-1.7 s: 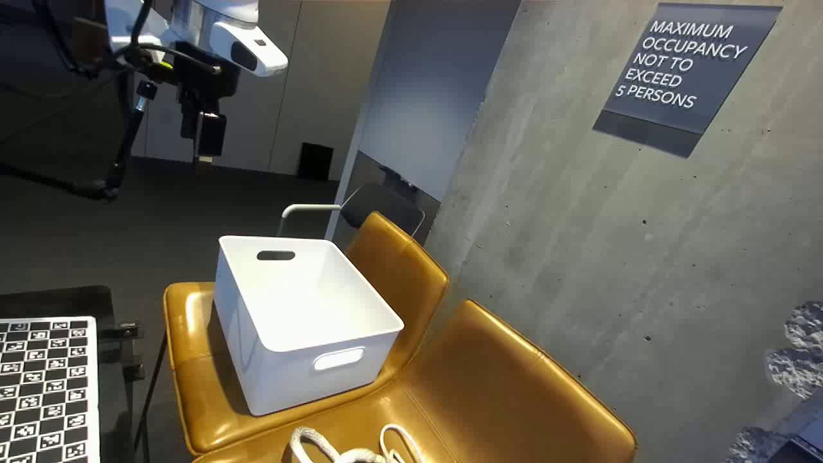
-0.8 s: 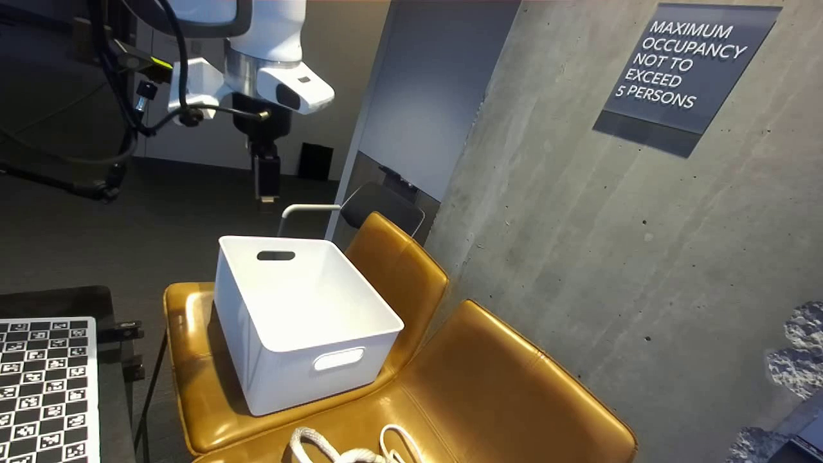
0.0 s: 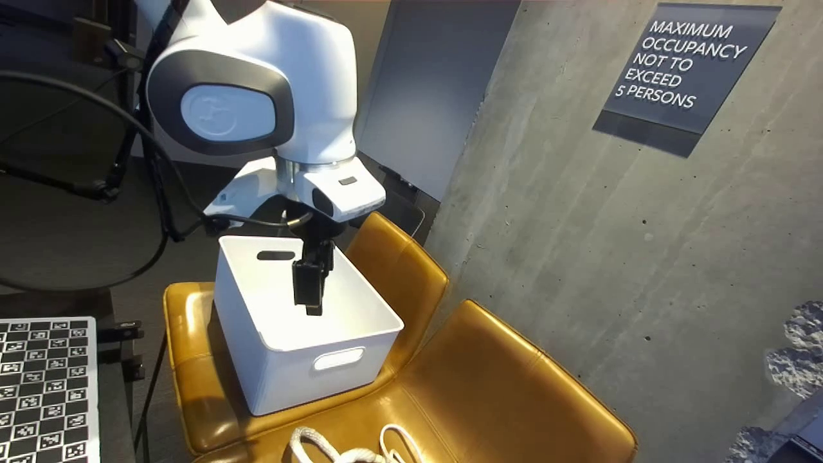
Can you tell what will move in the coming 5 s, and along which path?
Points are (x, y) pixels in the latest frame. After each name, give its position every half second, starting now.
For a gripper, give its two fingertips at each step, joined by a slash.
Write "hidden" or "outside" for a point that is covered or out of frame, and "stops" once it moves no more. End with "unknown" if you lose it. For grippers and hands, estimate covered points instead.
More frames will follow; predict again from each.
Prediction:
medium white rope: (312, 448) (312, 448) (312, 448) (312, 448) (314, 449) (330, 440) (365, 395) (399, 297) (386, 183) (351, 143) (333, 181)
gripper: (317, 311)/(326, 270) (306, 394)/(326, 343) (294, 449)/(315, 395) outside/(327, 440) outside/(334, 455) (337, 452)/(339, 445) (381, 377)/(382, 372) (435, 242)/(434, 238) (425, 109)/(423, 106) (378, 85)/(377, 82) (369, 141)/(369, 138)

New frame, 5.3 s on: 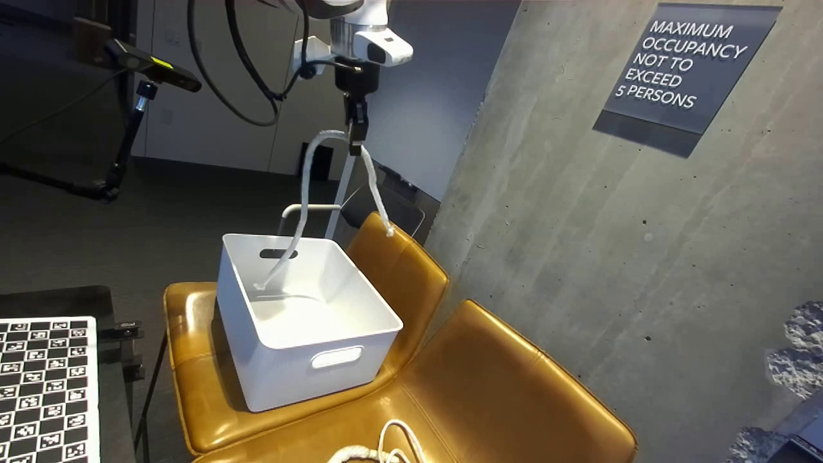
medium white rope: (324, 202) (307, 242) (290, 282) (274, 319) hidden hidden hidden hidden hidden hidden (274, 319)
gripper: (356, 155)/(355, 152) (337, 178)/(336, 174) (333, 196)/(331, 179) (363, 270)/(355, 241) (362, 376)/(365, 332) (323, 454)/(343, 404) outside/(351, 437) outside outside outside outside/(366, 460)

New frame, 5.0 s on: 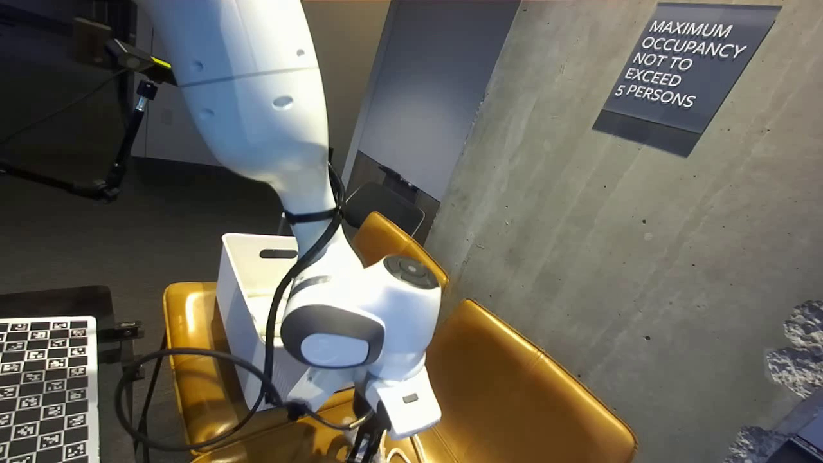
thick braided white rope: (365, 455) (399, 361) (404, 267) (388, 211) (367, 215) (341, 236) (316, 268) (295, 299) (282, 318) stops
long thin knotted white cord: (403, 446) (404, 438) (403, 430) (403, 430) (403, 430) (403, 430) (403, 430) (403, 430) (403, 430) hidden hidden
gripper: outside/(366, 460) (417, 330)/(418, 326) (427, 197)/(427, 194) (410, 129)/(409, 126) (375, 142)/(374, 139) (352, 181)/(352, 178) (335, 216)/(334, 204) (348, 241)/(346, 215) (387, 352)/(383, 311) outside/(386, 423) outside

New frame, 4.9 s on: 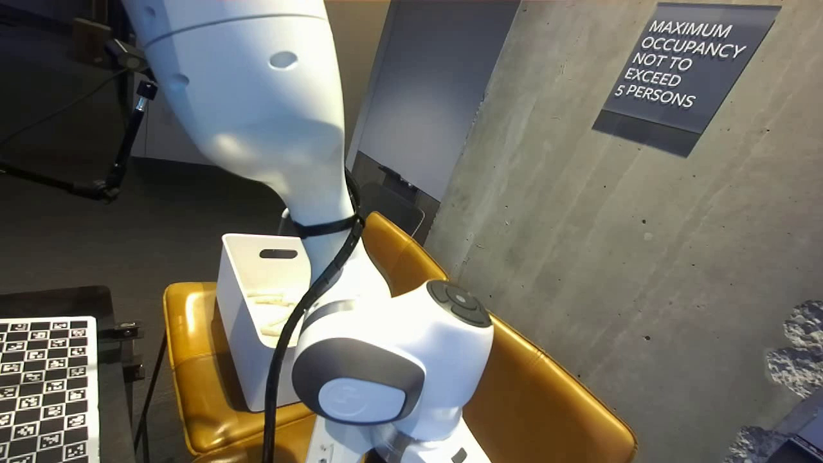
short looped white cord: hidden hidden hidden hidden hidden hidden (403, 304) (333, 235) (297, 238) (279, 319) (278, 324)
gripper: outside outside outside outside outside outside (409, 321)/(407, 317) (333, 229)/(331, 227) (300, 234)/(297, 229) (299, 259)/(290, 240) (362, 318)/(348, 285)

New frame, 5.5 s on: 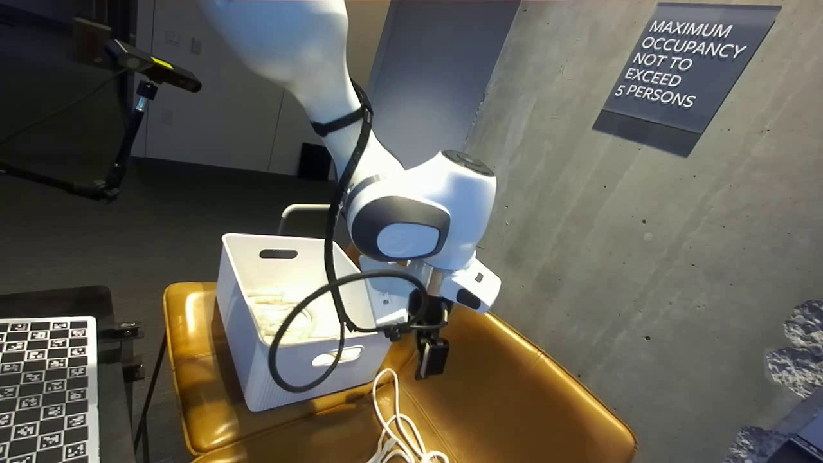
long thin knotted white cord: (403, 430) (403, 430) (403, 430) (403, 430) (403, 430) (403, 431) (403, 429) (403, 427) (406, 404) (401, 371) (396, 304)
gripper: (420, 376)/(405, 334) (426, 415)/(412, 372) (409, 423)/(399, 382) (403, 409)/(394, 371) (400, 409)/(392, 372) (390, 415)/(384, 378) (386, 404)/(384, 386) (390, 376)/(390, 375) (413, 326)/(413, 325) (437, 238)/(436, 238) (434, 112)/(433, 111)

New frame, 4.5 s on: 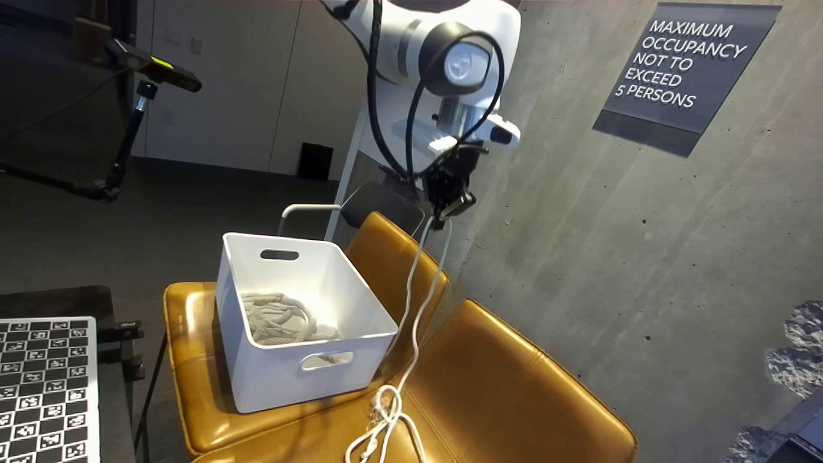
long thin knotted white cord: (400, 368) (396, 299) (378, 243) (351, 218) (342, 213) (344, 219) (364, 252) (348, 278) (347, 301) (341, 328) (341, 328)
gripper: (437, 231)/(437, 230) (432, 103)/(431, 103) outside outside outside outside (373, 82)/(372, 82) (360, 156)/(359, 155) (340, 196)/(337, 193) (329, 248)/(316, 231) (372, 261)/(345, 240)

